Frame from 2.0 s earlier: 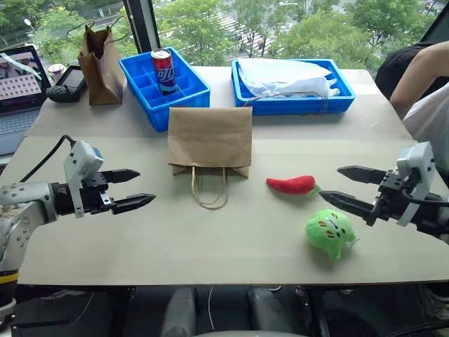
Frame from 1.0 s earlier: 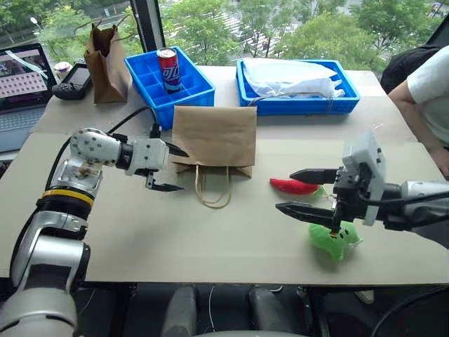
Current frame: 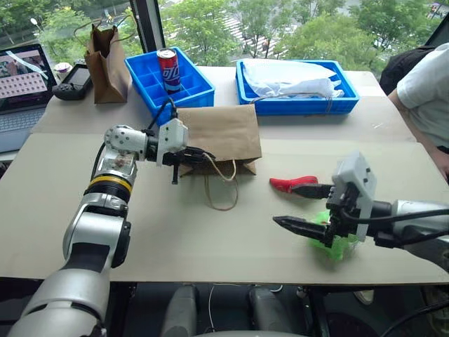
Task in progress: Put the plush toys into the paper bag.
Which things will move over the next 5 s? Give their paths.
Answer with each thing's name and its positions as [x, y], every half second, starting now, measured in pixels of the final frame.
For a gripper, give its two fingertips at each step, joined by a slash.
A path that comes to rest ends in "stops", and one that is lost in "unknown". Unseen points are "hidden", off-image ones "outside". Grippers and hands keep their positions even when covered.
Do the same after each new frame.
brown paper bag: [219, 141] [227, 161] [228, 163] [224, 160] [222, 156] [227, 154] [225, 157] [226, 161] [211, 165] [197, 171] [196, 167]
green plush toy: [331, 233] [331, 233] [331, 233] [331, 233] [331, 233] [331, 233] [330, 233] [328, 232] [278, 198] [229, 170] hidden
left gripper: [215, 157]/[213, 159] [228, 173]/[228, 176] [231, 164]/[231, 166] [224, 140]/[223, 143] [218, 115]/[217, 117] [227, 124]/[226, 126] [230, 131]/[230, 133] [232, 135]/[232, 137] [237, 137]/[237, 139] [243, 138]/[242, 140] [243, 134]/[242, 136]
right gripper: [290, 189]/[272, 218] [257, 205]/[246, 215] [238, 194]/[236, 196] [227, 192]/[225, 194] [229, 193]/[227, 195] [239, 189]/[236, 191] [280, 196]/[277, 201] [327, 217]/[323, 226] [274, 187]/[271, 193] [226, 163]/[224, 166] [205, 173]/[203, 176]

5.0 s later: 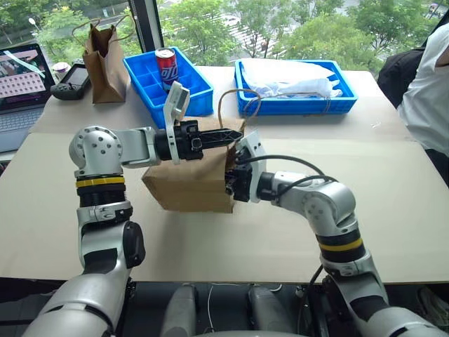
brown paper bag: [196, 167] [219, 161] [219, 161] [220, 161] [220, 161] [220, 161] [217, 162] [210, 163] stops
red chili plush toy: hidden [295, 185] [295, 185] [295, 185] [295, 185] [291, 161] [235, 166] [224, 164] hidden hidden hidden
left gripper: [243, 134]/[242, 136] [249, 131]/[248, 133] [242, 138]/[241, 140] [235, 145]/[234, 147] [236, 145]/[236, 147] [239, 146]/[239, 148] [241, 145]/[241, 147] [243, 143]/[242, 145] stops
right gripper: [205, 173]/[203, 176] [212, 164]/[206, 171] [254, 160]/[239, 168] [296, 156]/[272, 166] [295, 180]/[287, 187] [294, 157]/[289, 162] [232, 163]/[228, 167] [224, 161]/[221, 166] [229, 165]/[227, 168] [242, 171]/[240, 173] [255, 177]/[252, 179]

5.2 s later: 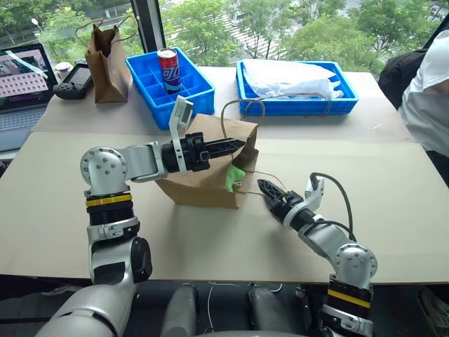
brown paper bag: [209, 163] [221, 162] [232, 161] [228, 160] [228, 160] [228, 160] [228, 160] [230, 161] [234, 165] [243, 163] [252, 173]
green plush toy: [230, 176] hidden hidden [219, 167] [217, 167] [217, 167] [217, 167] [217, 167] hidden hidden hidden
left gripper: [246, 143]/[245, 145] [232, 125]/[232, 127] [221, 112]/[221, 114] [211, 113]/[210, 115] [184, 100]/[183, 102] [183, 121]/[186, 129] [183, 142]/[190, 156] [190, 152]/[202, 170] [205, 164]/[214, 181] [212, 167]/[216, 175] [214, 171]/[215, 174]
right gripper: [260, 179]/[257, 181] [260, 133]/[258, 136] [256, 99]/[254, 101] [259, 114]/[257, 116] [274, 102]/[272, 105] [260, 127]/[258, 130] [246, 153]/[245, 155] [231, 160]/[229, 163] [220, 162]/[218, 164] [220, 160]/[218, 162] [260, 176]/[259, 178]

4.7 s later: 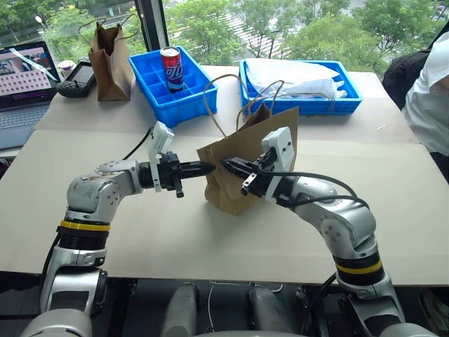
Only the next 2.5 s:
brown paper bag: [248, 161] [255, 182] [261, 194] [259, 189] stops
left gripper: [215, 166]/[215, 168] [214, 174]/[215, 177] [215, 179]/[215, 184] [202, 165]/[201, 178] [163, 158]/[167, 180] [145, 190]/[161, 207]
right gripper: [222, 159]/[220, 161] [286, 187]/[284, 190] [334, 208]/[334, 210] [341, 208]/[340, 210] [353, 203]/[349, 207] [368, 204]/[350, 213]

